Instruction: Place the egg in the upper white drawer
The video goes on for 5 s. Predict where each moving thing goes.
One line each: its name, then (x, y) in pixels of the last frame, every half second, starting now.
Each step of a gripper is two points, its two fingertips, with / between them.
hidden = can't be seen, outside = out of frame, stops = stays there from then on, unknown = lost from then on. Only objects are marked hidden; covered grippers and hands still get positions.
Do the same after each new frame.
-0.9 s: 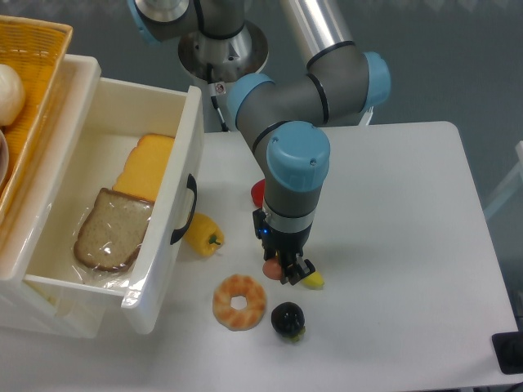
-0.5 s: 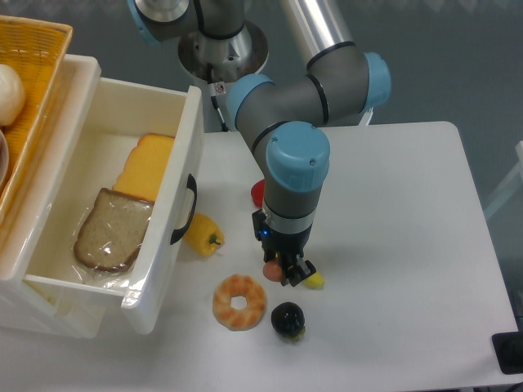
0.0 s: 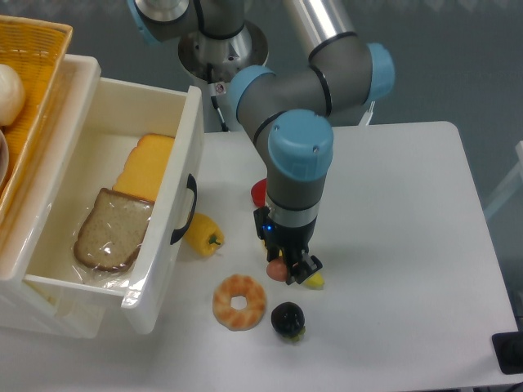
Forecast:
brown egg: (279, 269) (276, 252) (240, 210) (188, 182) (145, 168) (129, 173) (128, 179) (126, 184) (123, 188) stops
gripper: (286, 278)/(276, 265) (286, 261)/(275, 250) (248, 214)/(237, 203) (198, 173)/(188, 162) (139, 175)/(133, 162) (126, 181)/(123, 168) (125, 187)/(125, 173) (122, 190)/(122, 176) (119, 195)/(119, 180) stops

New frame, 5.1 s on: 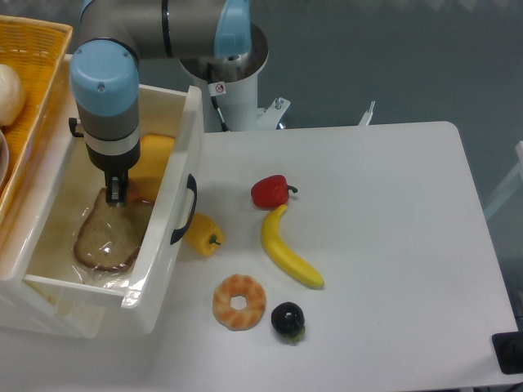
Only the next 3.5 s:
gripper: (119, 197)/(120, 181) (119, 198)/(120, 179) (120, 200)/(120, 177) (120, 201)/(120, 175) (120, 205)/(121, 171) (121, 207)/(122, 162) (135, 198)/(129, 154) (156, 176)/(135, 137)

